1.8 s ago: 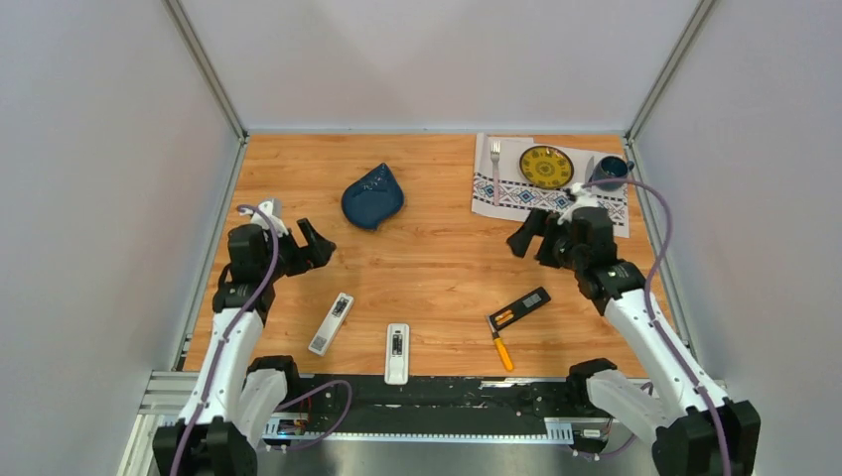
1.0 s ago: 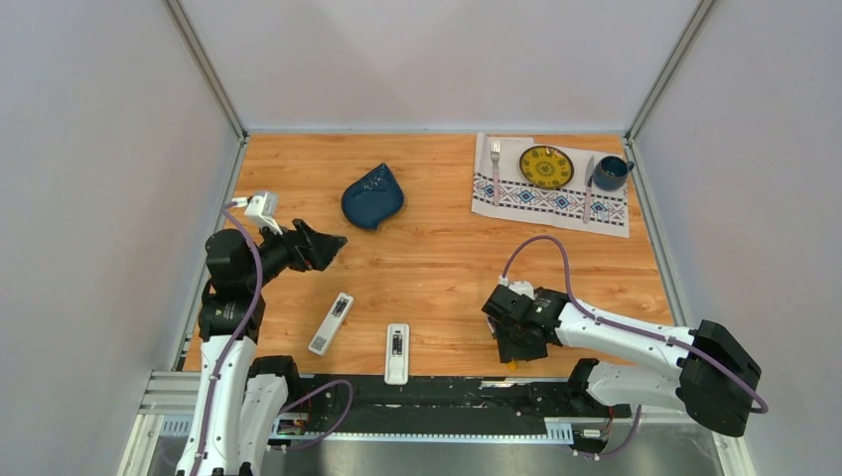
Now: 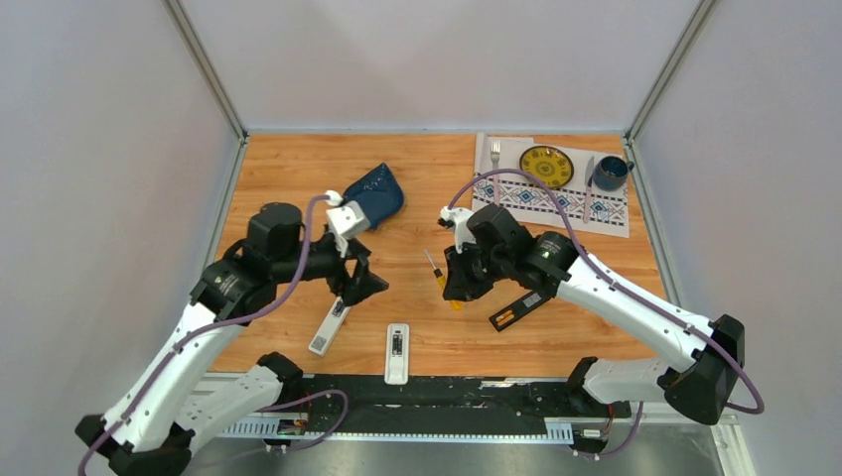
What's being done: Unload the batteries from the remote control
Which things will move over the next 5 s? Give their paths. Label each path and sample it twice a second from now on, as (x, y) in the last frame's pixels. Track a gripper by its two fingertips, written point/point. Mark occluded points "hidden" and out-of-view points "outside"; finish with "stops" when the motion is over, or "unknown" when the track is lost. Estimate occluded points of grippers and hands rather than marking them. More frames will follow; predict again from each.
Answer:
yellow-handled screwdriver: (442, 280) (443, 291) (442, 292) (444, 288) (436, 285) (438, 269) (432, 257) (428, 252) (421, 256) (416, 264) (417, 270)
robot's left gripper: (371, 253)/(388, 283) (420, 258)/(427, 298) (449, 273)/(444, 305) (446, 287)/(445, 289) (427, 279)/(428, 283) (451, 265)/(452, 266) (441, 257)/(442, 258) (437, 255)/(438, 257) (430, 260)/(430, 262) (426, 264)/(427, 267) (426, 269)/(429, 276)
robot's right gripper: (448, 294)/(450, 293) (448, 303)/(450, 302) (447, 301)/(448, 300) (454, 289)/(457, 288) (477, 242)/(504, 230) (453, 239)/(473, 230) (443, 223)/(454, 217) (438, 238)/(442, 234) (437, 233)/(438, 231) (427, 235)/(428, 235) (421, 246)/(421, 244)

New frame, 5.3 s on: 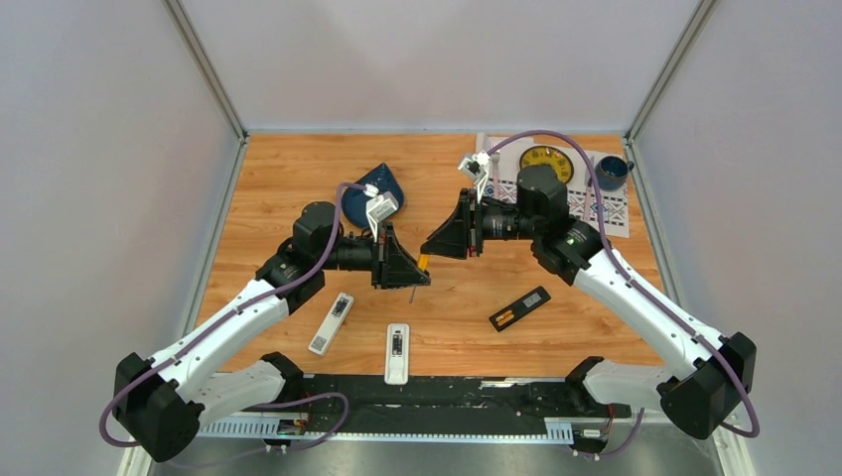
yellow-handled screwdriver: (418, 274) (420, 262) (420, 270) (425, 280) (436, 278) (463, 273) (471, 278) (478, 277) (488, 277) stops
white remote with open battery compartment: (397, 354) (397, 354) (397, 354) (397, 354) (397, 354) (397, 354) (397, 354) (396, 353) (407, 334) (430, 308) (426, 311)
small dark battery: (400, 343) (400, 343) (400, 343) (400, 343) (400, 343) (400, 343) (400, 344) (400, 343) (412, 325) (438, 300) hidden
small dark battery: (395, 343) (395, 343) (395, 343) (395, 343) (395, 343) (395, 343) (395, 344) (395, 342) (408, 324) (434, 297) hidden
robot's left gripper: (428, 274)/(429, 278) (430, 266)/(431, 270) (432, 275)/(431, 279) (436, 283)/(435, 287) (407, 262)/(419, 283) (364, 305)/(392, 310) (386, 329)/(416, 340) (392, 330)/(410, 337) (404, 300)/(420, 309) (427, 287)/(447, 303) (411, 310)/(432, 325)
robot's right gripper: (422, 248)/(423, 244) (420, 253)/(425, 241) (423, 254)/(422, 242) (419, 253)/(418, 252) (433, 245)/(434, 244) (470, 242)/(473, 242) (473, 250)/(475, 250) (483, 246)/(485, 246) (494, 248)/(496, 248) stops

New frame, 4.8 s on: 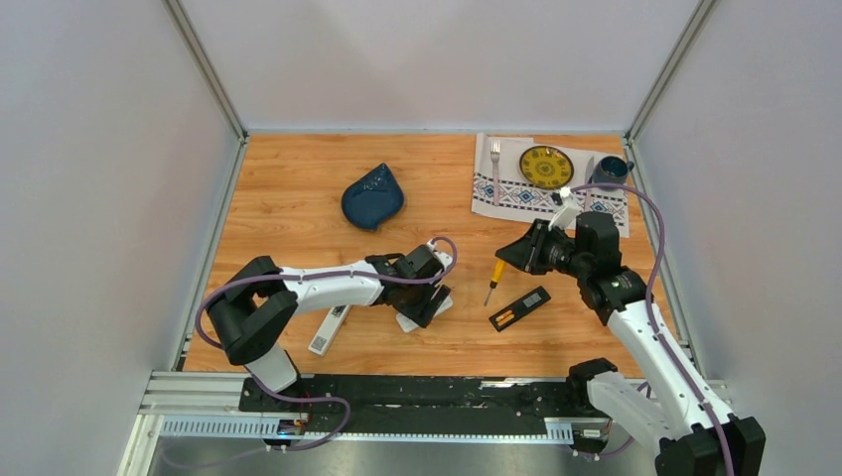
yellow-handled screwdriver: (493, 280) (491, 280) (489, 279) (489, 280) (489, 281) (489, 282) (488, 282) (485, 282) (475, 279) stops
white remote with open battery compartment: (425, 312) (428, 310) (432, 311) (444, 311) (454, 310) (454, 311) (455, 311) (456, 311) (457, 311) stops
small dark battery: hidden hidden (440, 308) (452, 309) (462, 309) hidden hidden hidden (464, 306) stops
small dark battery: hidden hidden (438, 304) (450, 305) (460, 305) hidden hidden hidden (462, 302) stops
robot's left gripper: (409, 306)/(430, 321) (401, 312)/(423, 327) (398, 317)/(416, 330) (425, 309)/(439, 323) (414, 319)/(431, 337) (422, 308)/(438, 336) (438, 312)/(448, 334) (437, 310)/(450, 329) (431, 313)/(444, 330) (439, 313)/(450, 328) (441, 313)/(452, 328)
robot's right gripper: (499, 252)/(502, 252) (497, 252)/(499, 252) (494, 251)/(496, 251) (495, 256)/(497, 257) (492, 257)/(494, 257) (491, 255)/(493, 255) (491, 256)/(494, 256) (490, 253)/(493, 253) (478, 250)/(481, 250) stops

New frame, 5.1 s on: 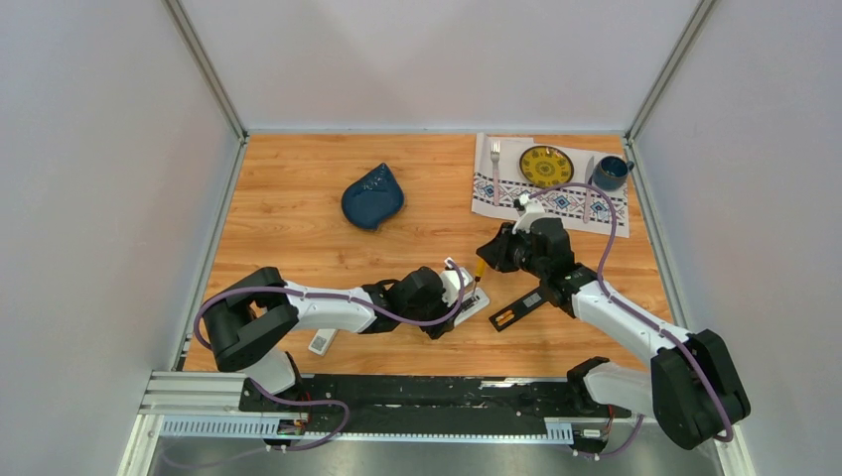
robot's right gripper: (480, 250)/(482, 250) (481, 251)/(484, 251) (477, 252)/(480, 252) (480, 252)/(482, 252) (470, 254)/(472, 254) (473, 263)/(475, 263) (489, 256)/(492, 257) (498, 253)/(501, 253) (490, 256)/(493, 257) (475, 262)/(477, 262) (474, 250)/(477, 250)

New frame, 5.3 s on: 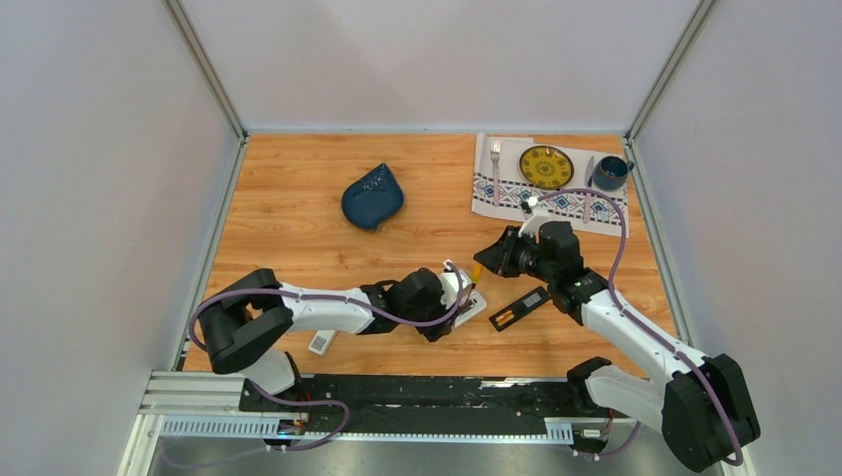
small dark battery: (467, 309) (453, 343) (472, 366) stops
robot's left gripper: (438, 315)/(449, 330) (420, 306)/(437, 327) (424, 311)/(440, 331) (423, 303)/(440, 322) (423, 290)/(441, 307) (438, 313)/(448, 323) (454, 317)/(461, 325) (456, 318)/(462, 323) (461, 321)/(461, 321) stops

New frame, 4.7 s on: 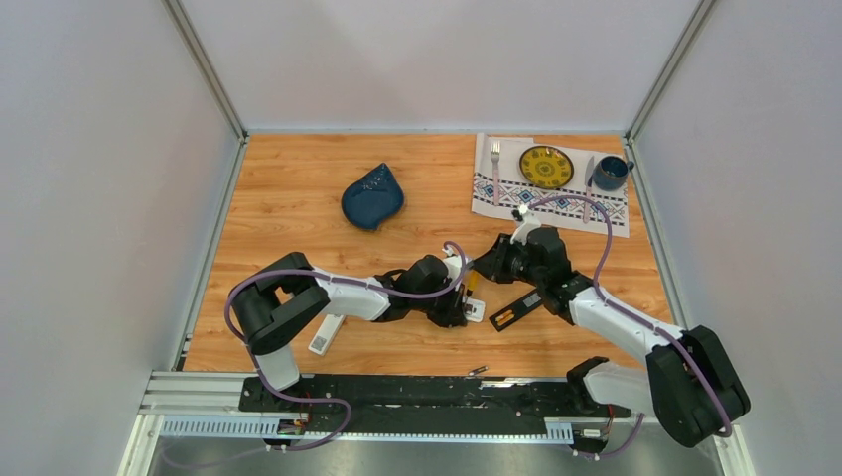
yellow-handled screwdriver: (470, 289) (469, 290) (467, 288) (471, 284) (485, 280) (510, 276) (522, 275) (524, 275) (524, 275) (535, 276) (553, 279)
white remote with open battery compartment: (457, 308) (452, 309) (451, 308) (451, 308) (451, 308) (451, 308) (453, 305) (446, 292) (434, 273) stops
small dark battery: (466, 306) (462, 304) hidden (443, 279) (443, 279) hidden hidden hidden hidden hidden (428, 254)
robot's left gripper: (464, 321)/(464, 321) (464, 321)/(464, 321) (433, 311)/(444, 318) (396, 304)/(411, 309) (416, 297)/(431, 308) (438, 301)/(453, 322) (436, 301)/(449, 321) (418, 277)/(435, 291) (413, 272)/(433, 289) (452, 277)/(471, 299) (504, 309)/(519, 334)
robot's right gripper: (472, 264)/(474, 264) (471, 267)/(474, 267) (468, 263)/(470, 263) (468, 261)/(471, 261) (491, 252)/(494, 252) (520, 250)/(522, 251) (534, 251)/(537, 252) (533, 251)/(536, 252) (533, 251)/(536, 252) (541, 253)/(544, 254) (568, 259)/(571, 261)

